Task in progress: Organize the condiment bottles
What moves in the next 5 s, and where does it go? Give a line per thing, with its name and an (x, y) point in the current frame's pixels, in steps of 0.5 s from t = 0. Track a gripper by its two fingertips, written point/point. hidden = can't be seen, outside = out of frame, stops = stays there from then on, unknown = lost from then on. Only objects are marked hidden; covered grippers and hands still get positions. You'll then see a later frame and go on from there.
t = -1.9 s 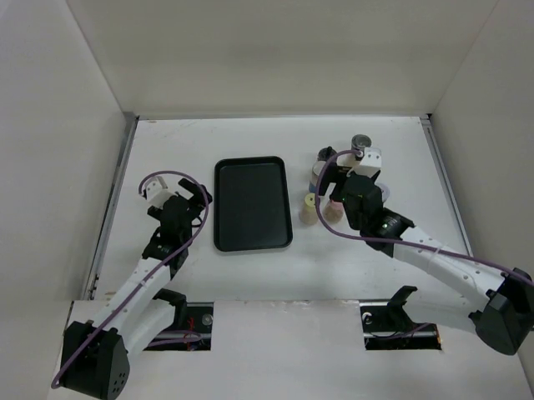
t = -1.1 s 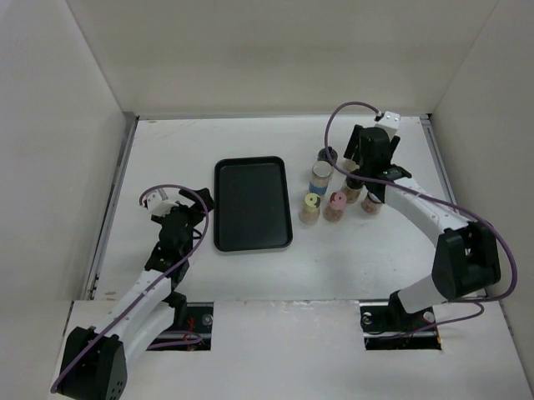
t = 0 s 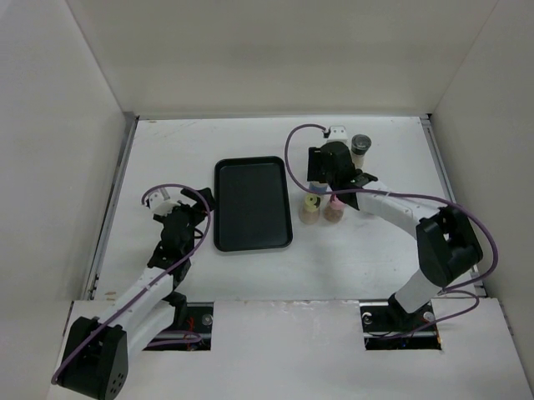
tall blue-label bottle: (320, 178) (306, 171) (255, 169) (231, 168) stops
yellow-capped bottle: (310, 208) (310, 208) (310, 208) (310, 208) (310, 208) (310, 208) (310, 208) (288, 190) (249, 194) (236, 197) (236, 197)
robot's left gripper: (187, 204)/(207, 188) (182, 208)/(202, 191) (171, 214)/(186, 195) (172, 216)/(187, 196) (174, 216)/(189, 197) (179, 216)/(196, 198) (178, 216)/(196, 197) (176, 214)/(193, 195) (172, 217)/(185, 196) stops
robot's right gripper: (310, 168)/(329, 167) (297, 153)/(316, 150) (229, 151)/(247, 145) (215, 160)/(237, 151) (247, 157)/(260, 152) (302, 192)/(324, 188) (302, 199)/(319, 196) (290, 182)/(305, 179) (230, 185)/(243, 180) (228, 195)/(250, 184) (326, 182)/(352, 184)

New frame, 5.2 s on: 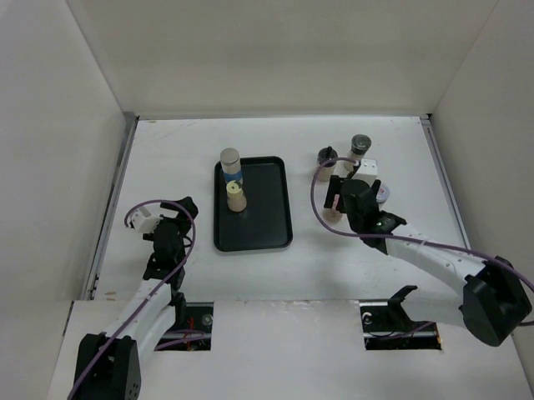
pink-capped bottle: (335, 207) (318, 206) (258, 206) (239, 228) stops
black-capped bottle of white powder: (325, 164) (325, 164) (325, 164) (325, 164) (325, 164) (325, 164) (325, 164) (325, 164) (325, 164) (303, 163) (259, 161)
robot's right gripper: (329, 191)/(356, 194) (327, 195)/(342, 195) (247, 200)/(262, 194) (225, 227)/(246, 214) (289, 160)/(314, 160) (312, 150)/(338, 152) (316, 146)/(341, 149) (325, 150)/(351, 153) (322, 156)/(345, 158) (313, 155)/(333, 156) (252, 152)/(272, 149)

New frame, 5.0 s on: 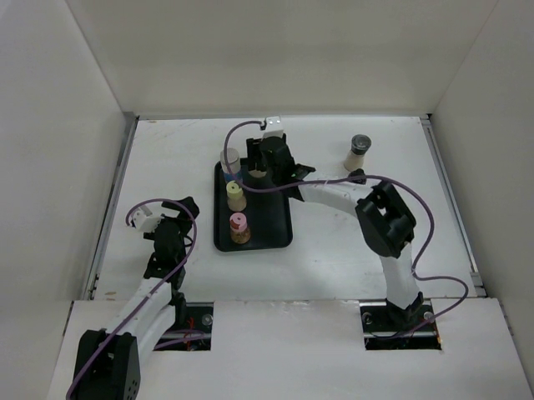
black-capped bottle of brown spice: (352, 186) (352, 186) (352, 186) (352, 186) (341, 184) (306, 181) (262, 184) (258, 188) stops
robot's right gripper: (251, 154)/(270, 150) (247, 161)/(272, 158) (330, 150)/(344, 153) (345, 165)/(370, 172) (344, 171)/(362, 175) (293, 160)/(312, 160) (253, 179)/(270, 175) (263, 166)/(283, 162) (350, 135)/(375, 144) (353, 137)/(377, 144) (353, 136)/(371, 141)

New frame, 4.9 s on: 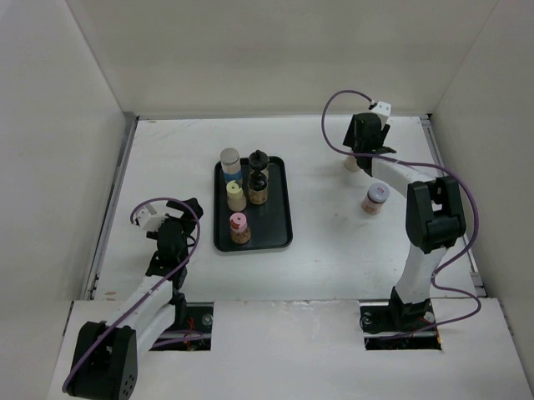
grey-topped grinder: (357, 153) (348, 155) (291, 179) (260, 209) (250, 209) stops
short white-lidded jar: (375, 198) (375, 198) (375, 198) (375, 198) (375, 198) hidden hidden hidden hidden hidden (268, 217)
robot's right gripper: (353, 136)/(371, 141) (345, 139)/(364, 143) (281, 164)/(302, 162) (247, 199)/(266, 192) (230, 199)/(254, 189) (338, 162)/(355, 167) (369, 181)/(395, 193) (371, 184)/(389, 193) (357, 188)/(376, 196) (283, 192)/(303, 190) (256, 213)/(278, 206)

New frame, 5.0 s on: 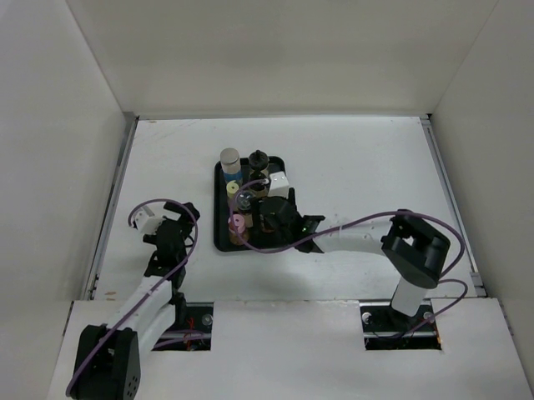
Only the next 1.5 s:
robot's right gripper: (255, 212)/(278, 206) (293, 189)/(319, 189) (334, 194)/(342, 197) (325, 194)/(343, 200)

